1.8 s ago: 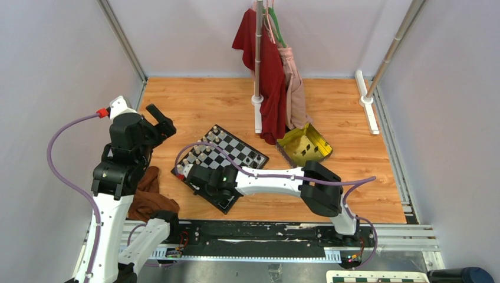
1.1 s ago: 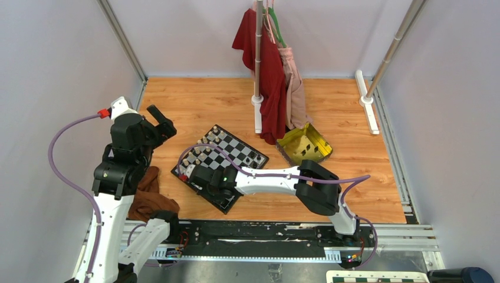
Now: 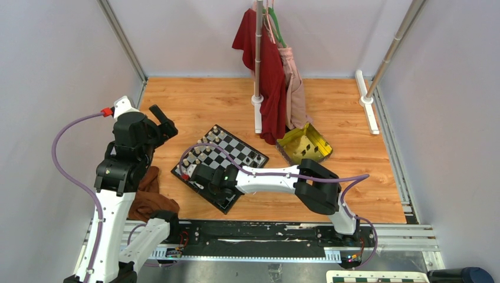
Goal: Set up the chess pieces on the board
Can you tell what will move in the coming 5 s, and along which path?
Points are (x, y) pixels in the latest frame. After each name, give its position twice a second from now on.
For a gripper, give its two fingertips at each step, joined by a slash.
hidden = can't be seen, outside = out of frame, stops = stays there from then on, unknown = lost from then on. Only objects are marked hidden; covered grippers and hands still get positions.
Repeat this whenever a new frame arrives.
robot's right gripper: (216, 199)/(218, 194) (214, 197)/(217, 192) (217, 188)/(220, 183) (264, 144)/(273, 140) (297, 139)/(307, 138) (301, 147)/(311, 148) (302, 148)/(309, 149) (302, 149)/(307, 149) (304, 149)/(305, 149) (304, 149)/(305, 149) (296, 147)/(297, 147)

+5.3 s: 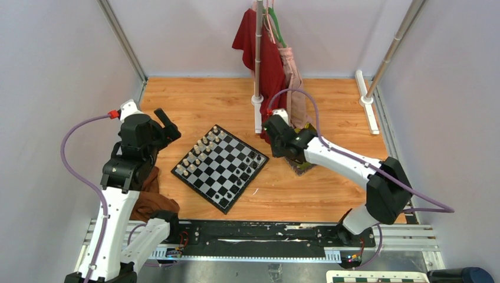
robot's right gripper: (277, 150)/(278, 150) (241, 167)/(242, 167) (230, 176)/(230, 176) (226, 181)/(227, 180) (223, 184)/(223, 184) (220, 187)/(221, 186) stops

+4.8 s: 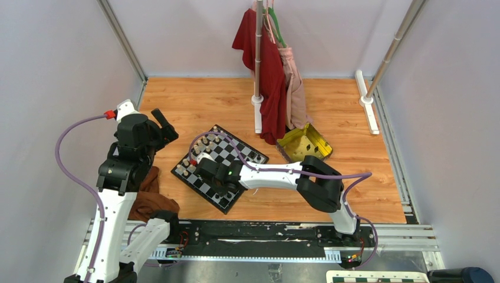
robot's right gripper: (219, 190)/(221, 187) (219, 190)/(222, 187) (219, 191)/(223, 186) (216, 188)/(221, 182) (227, 156)/(236, 148) (288, 132)/(299, 131) (305, 136)/(315, 137) (306, 141)/(313, 142) (306, 142)/(311, 143) (306, 145)/(311, 145) (308, 145)/(308, 145)

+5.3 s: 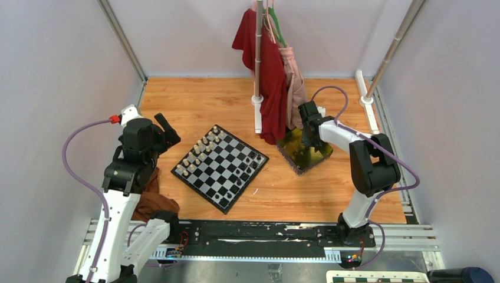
robot's left gripper: (151, 144)/(173, 131) (150, 148)/(173, 134) (152, 150)/(173, 136) (152, 152)/(173, 137) (146, 151)/(168, 136) (145, 154)/(168, 139) stops
robot's right gripper: (308, 145)/(308, 145) (304, 144)/(304, 144) (277, 160)/(277, 160) (245, 174)/(246, 174) (229, 182)/(229, 182) (225, 185)/(225, 185) (226, 182)/(226, 182) (226, 182)/(226, 182) (227, 182)/(227, 181) (225, 184)/(227, 182) (224, 185)/(228, 181)

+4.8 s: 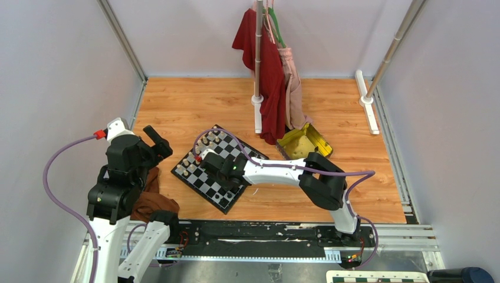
robot's left gripper: (143, 155)/(166, 141) (143, 154)/(167, 140) (143, 154)/(167, 140) (144, 153)/(168, 140) (148, 154)/(171, 141) (151, 154)/(174, 140) stops
robot's right gripper: (225, 184)/(227, 181) (224, 185)/(228, 181) (223, 183)/(227, 179) (224, 172)/(228, 167) (265, 127)/(277, 124) (306, 140)/(320, 142) (312, 143)/(324, 147) (313, 146)/(323, 150) (316, 147)/(322, 149) stops

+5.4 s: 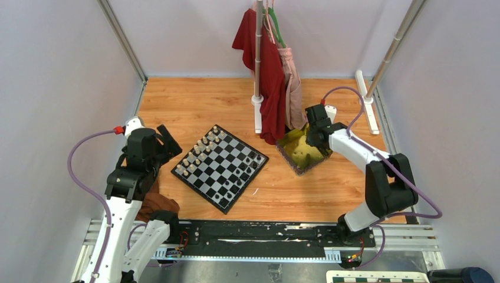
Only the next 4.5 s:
robot's right gripper: (312, 142)/(313, 143) (279, 146)/(280, 145) (242, 166)/(243, 165) (232, 174)/(233, 173) stops

